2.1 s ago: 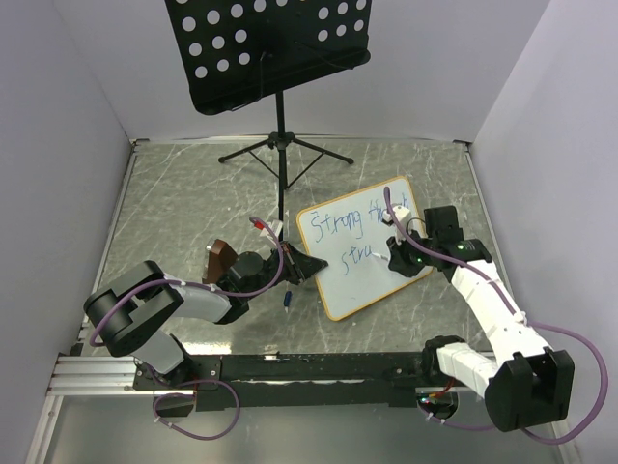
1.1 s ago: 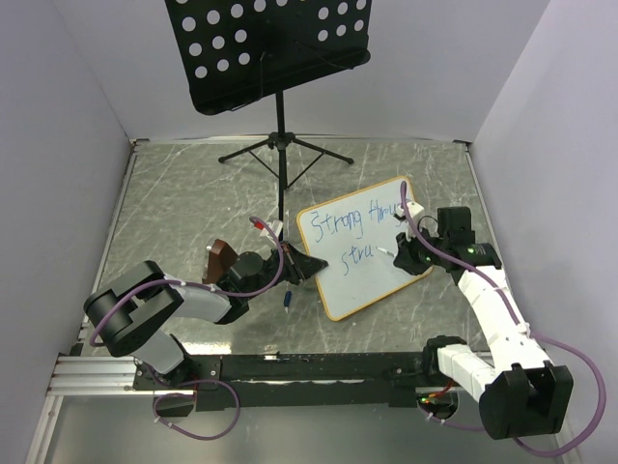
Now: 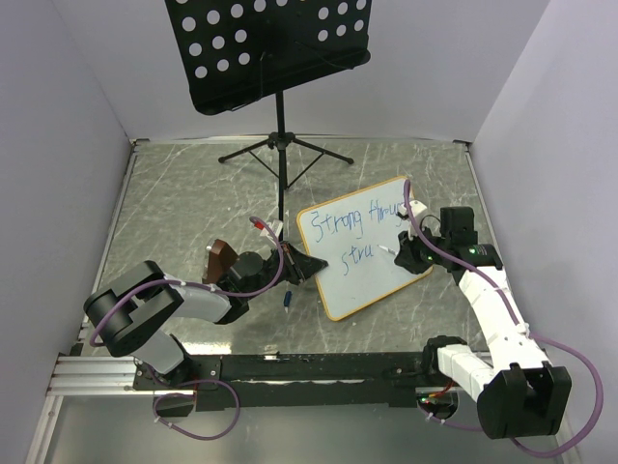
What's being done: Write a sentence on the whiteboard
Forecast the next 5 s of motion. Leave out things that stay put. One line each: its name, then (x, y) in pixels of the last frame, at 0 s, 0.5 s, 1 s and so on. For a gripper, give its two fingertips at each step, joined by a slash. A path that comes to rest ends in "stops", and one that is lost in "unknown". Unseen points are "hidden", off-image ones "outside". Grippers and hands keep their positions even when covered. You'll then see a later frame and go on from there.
robot's right gripper: (396, 260)/(398, 259) (397, 259)/(399, 258) (396, 260)/(398, 259) (395, 260)/(397, 259) (392, 259)/(394, 258) (392, 263)/(393, 262) (394, 264)/(395, 263) (395, 260)/(396, 259) (398, 273)/(399, 272) (395, 263)/(396, 262) (402, 254)/(403, 253)

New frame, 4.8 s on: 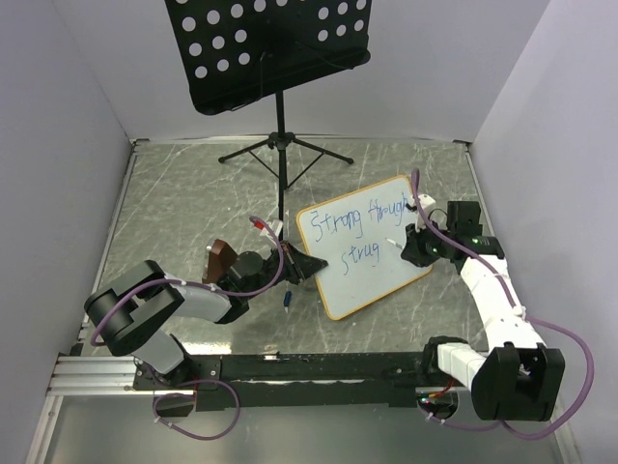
white marker pen: (400, 246) (398, 246) (397, 249) (399, 252) (401, 249) (401, 246) (402, 264) (394, 265) (405, 243) (406, 237) (405, 236)
robot's right gripper: (402, 254)/(404, 253) (401, 254)/(403, 253) (398, 255)/(400, 254) (399, 261)/(401, 260) (403, 257)/(404, 256) (403, 253)/(404, 252) (405, 270)/(406, 269) (398, 272)/(399, 271) (407, 252)/(409, 251) (408, 245)/(410, 244) (406, 244)/(408, 243)

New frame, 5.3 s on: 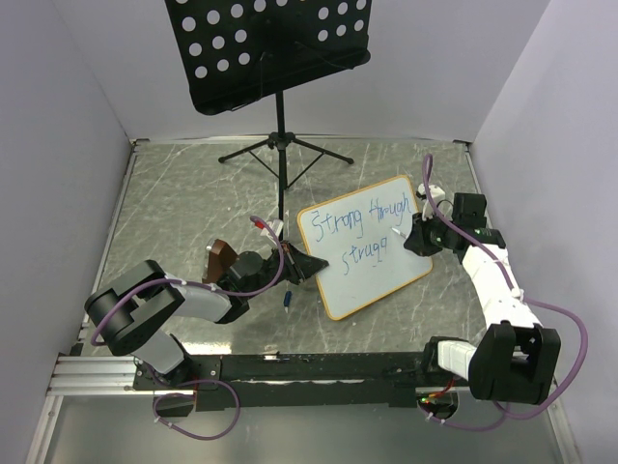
robot's right gripper: (405, 244)/(407, 243) (405, 243)/(406, 242) (405, 243)/(406, 242) (404, 243)/(406, 242) (404, 243)/(406, 242) (404, 252)/(406, 251) (407, 262)/(409, 261) (407, 256)/(409, 255) (411, 254)/(413, 254) (410, 249)/(411, 248) (408, 255)/(409, 254)

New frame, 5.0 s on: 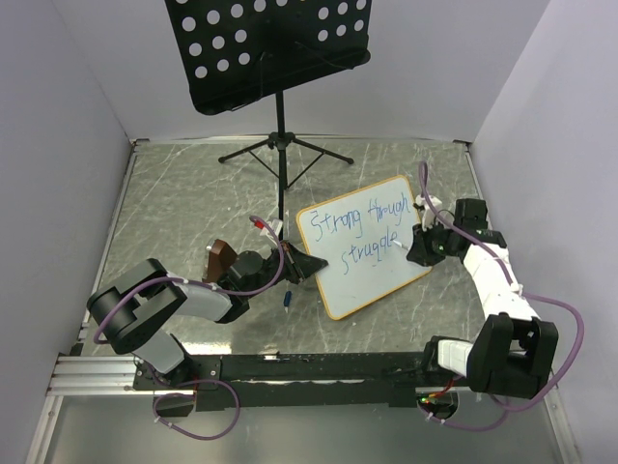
yellow-framed whiteboard: (365, 246) (365, 246) (365, 246) (365, 246) (365, 246) (365, 246) (365, 246) (370, 246) (375, 245) (381, 235) (382, 207)
white marker pen: (406, 248) (415, 252) (416, 241) (416, 242) (419, 250) (419, 240) (419, 228) (419, 229) (419, 230) (430, 216) (440, 196)
robot's left gripper: (326, 262)/(327, 262) (326, 262)/(327, 262) (326, 262)/(327, 262) (326, 262)/(327, 262) (326, 262)/(327, 262) (326, 262)/(327, 262) (326, 262)/(327, 262) (327, 262)/(327, 262) (330, 262)/(330, 262) (338, 250)/(339, 250) (345, 208)/(345, 208)
robot's right gripper: (408, 257)/(409, 256) (418, 261)/(420, 260) (418, 248)/(420, 247) (413, 249)/(415, 248) (420, 257)/(421, 257) (415, 261)/(417, 261) (419, 236)/(421, 235) (416, 240)/(418, 239) (417, 242)/(418, 241) (429, 226)/(431, 226) (441, 201)/(443, 200)

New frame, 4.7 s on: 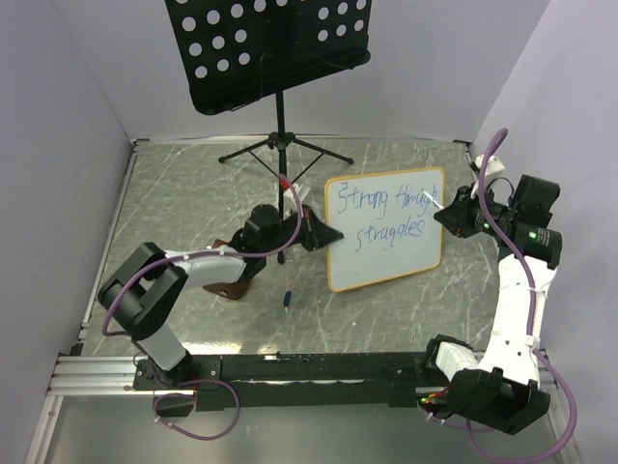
yellow-framed whiteboard: (384, 228) (380, 191) (375, 176) (362, 179) (361, 182) (360, 179) (354, 186) (352, 192) (350, 194) stops
white marker pen: (438, 205) (441, 190) (437, 202) (434, 204) (433, 207) stops
robot's left gripper: (341, 233)/(341, 234) (342, 194)/(342, 194) (340, 180)/(340, 180) (327, 186)/(327, 186) (325, 192)/(325, 192) (323, 188)/(323, 188) (316, 197)/(316, 197) (313, 200)/(313, 200) (310, 202)/(310, 202) (306, 202)/(306, 202) (303, 208)/(304, 209)
robot's right gripper: (436, 214)/(438, 213) (440, 200)/(442, 199) (434, 212)/(436, 212) (433, 215)/(434, 215) (431, 218)/(433, 217) stops

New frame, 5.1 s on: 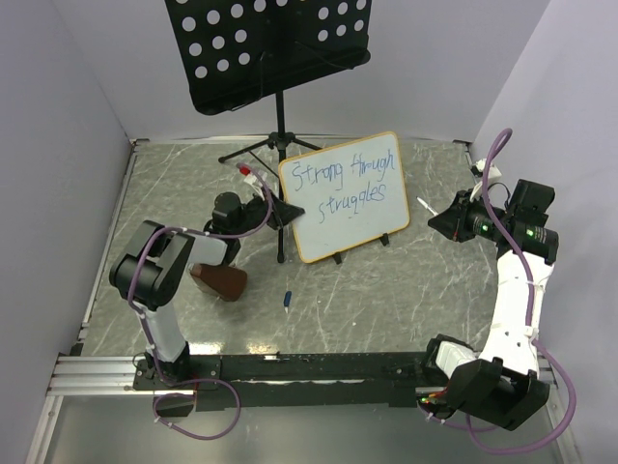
white marker pen: (432, 211) (432, 211) (431, 212) (428, 214) (425, 218) (420, 223) (417, 227) stops
robot's left gripper: (301, 209)/(303, 210) (295, 214)/(300, 216) (283, 204)/(303, 211) (266, 208)/(290, 211) (246, 186)/(273, 185) (288, 259)/(315, 260) (287, 286)/(301, 285) (283, 296)/(294, 297) (282, 300)/(293, 300) stops
robot's right gripper: (430, 221)/(432, 220) (430, 220)/(431, 220) (429, 221)/(430, 221) (427, 222)/(428, 222) (423, 227)/(425, 227) (418, 234)/(419, 234) (415, 238)/(417, 237) stops

